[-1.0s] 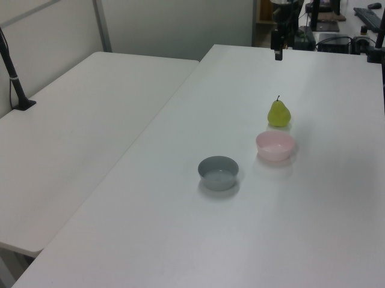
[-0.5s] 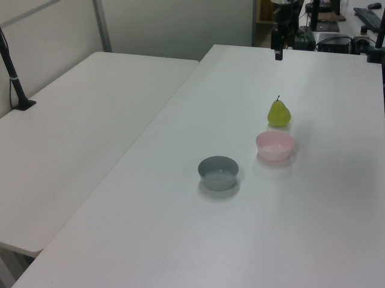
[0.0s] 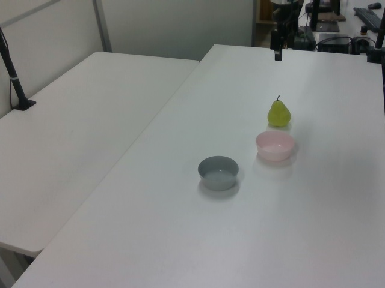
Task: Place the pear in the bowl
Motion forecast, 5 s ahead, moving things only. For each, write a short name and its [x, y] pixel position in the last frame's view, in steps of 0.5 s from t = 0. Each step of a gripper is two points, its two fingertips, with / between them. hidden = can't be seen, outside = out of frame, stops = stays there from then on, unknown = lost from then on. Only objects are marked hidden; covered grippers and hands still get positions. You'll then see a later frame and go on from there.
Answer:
green pear: [279, 114] [279, 114] [279, 114] [279, 114] [279, 114] [279, 114] [279, 114] [277, 88] [278, 70] [276, 80] [273, 102]
gripper: [290, 48]/[279, 60] [292, 45]/[282, 57] [291, 59]/[282, 71] [288, 83]/[282, 95] [285, 100]/[280, 113] [282, 107]/[279, 121] [282, 110]/[280, 120] [281, 87]/[278, 97] [283, 61]/[280, 70] [277, 76]/[276, 85] [274, 96]/[274, 106]

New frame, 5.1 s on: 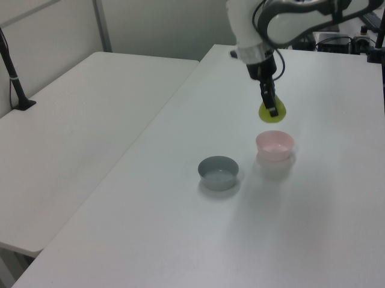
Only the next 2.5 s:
green pear: [273, 109] [275, 128] [273, 137] [276, 143] stops
gripper: [274, 104]/[275, 115] [276, 123]/[277, 134] [274, 133]/[275, 145] [272, 128]/[273, 146] [268, 96]/[266, 112] [284, 56]/[276, 69]

